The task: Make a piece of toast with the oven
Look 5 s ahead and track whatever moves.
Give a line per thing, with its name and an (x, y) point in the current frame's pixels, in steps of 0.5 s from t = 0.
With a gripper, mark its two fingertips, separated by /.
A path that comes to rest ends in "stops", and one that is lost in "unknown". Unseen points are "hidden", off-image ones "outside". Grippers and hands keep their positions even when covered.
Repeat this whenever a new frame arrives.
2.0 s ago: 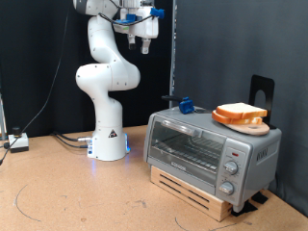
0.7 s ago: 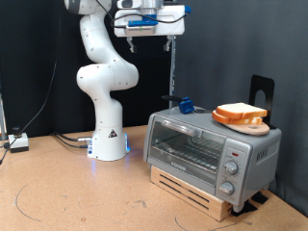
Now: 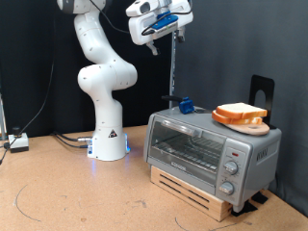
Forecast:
glass oven door with handle: (183, 151) (183, 151) (183, 151) (183, 151) (183, 151) (183, 151) (183, 152) (180, 154) (178, 156) (175, 160) (171, 167)
gripper: (158, 53)/(180, 43) (159, 62)/(179, 49) (161, 77)/(181, 64) (161, 82)/(178, 68) (151, 105)/(170, 92) (152, 110)/(170, 96) (150, 126)/(169, 112) (147, 136)/(167, 123) (139, 139)/(160, 126) (124, 146)/(147, 135) (114, 156)/(138, 145)

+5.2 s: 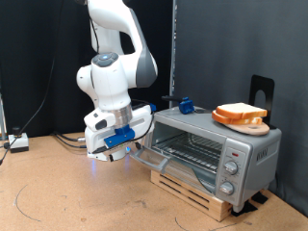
glass oven door with handle: (169, 169) (160, 189) (160, 194) stops
gripper: (113, 159)/(137, 149) (118, 166)/(144, 155) (110, 171)/(137, 161) (112, 167)/(137, 153) (120, 142)/(142, 123) (124, 128)/(144, 109) (154, 107)/(161, 89) (167, 91)/(168, 77) (176, 61)/(169, 52) (183, 49)/(173, 47) (179, 26)/(172, 27)

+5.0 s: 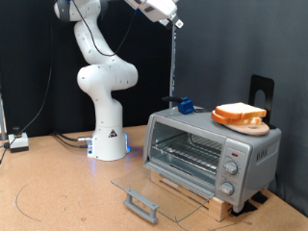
gripper: (179, 26)/(172, 27) (169, 26)/(162, 25) (171, 53)/(163, 49) (178, 70)/(169, 65) (175, 80)/(165, 73) (180, 90)/(169, 84) (183, 98)/(172, 91) (187, 104)/(175, 97) (190, 107)/(178, 100) (193, 107)/(180, 101) (190, 107)/(181, 103)

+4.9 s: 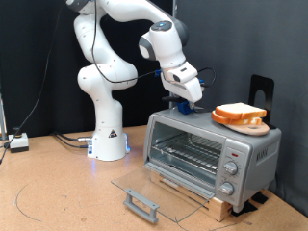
black-handled spatula with blue grip block: (186, 105) (185, 106) (184, 106) (184, 106) (184, 106) (184, 106) (185, 106) (186, 98) (188, 86) (182, 79) (164, 78)
gripper: (191, 107)/(181, 102) (188, 107)/(180, 104) (187, 108)/(179, 104) (187, 111)/(176, 104) (188, 111)/(177, 104) (189, 111)/(179, 105) (187, 109)/(181, 106) (191, 101)/(186, 98) (191, 87)/(185, 85) (184, 81)/(181, 80) (163, 80)/(163, 80)

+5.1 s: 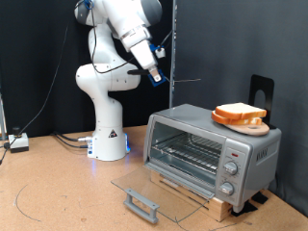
black-handled spatula with blue grip block: (160, 77) (149, 78) (152, 83) (161, 90) (166, 95) (174, 99) (179, 101) (184, 103) (187, 103) (189, 103) (192, 103)
gripper: (158, 81)/(159, 80) (141, 81)/(143, 80) (152, 85)/(152, 84) (160, 95)/(160, 91) (165, 100)/(164, 96) (173, 103)/(171, 99) (179, 106)/(176, 102) (184, 107)/(181, 102) (186, 108)/(183, 104) (188, 108)/(185, 104) (191, 106)/(188, 102)

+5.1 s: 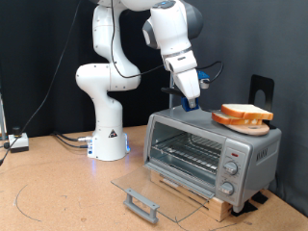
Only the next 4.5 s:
black-handled spatula with blue grip block: (192, 102) (198, 105) (206, 109) (216, 110) (218, 107) (217, 104) (215, 100) (204, 98) (181, 99) (152, 100)
slice of white bread: (246, 112) (246, 112) (247, 112) (248, 112) (248, 108) (247, 103) (245, 98) (234, 96) (214, 98) (185, 101)
gripper: (192, 106)/(189, 102) (197, 107)/(194, 102) (206, 113)/(203, 109) (217, 114)/(213, 110) (220, 112)/(216, 108) (219, 111)/(216, 106) (214, 103)/(211, 99) (207, 101)/(205, 98) (179, 104)/(180, 100) (149, 104)/(152, 100)

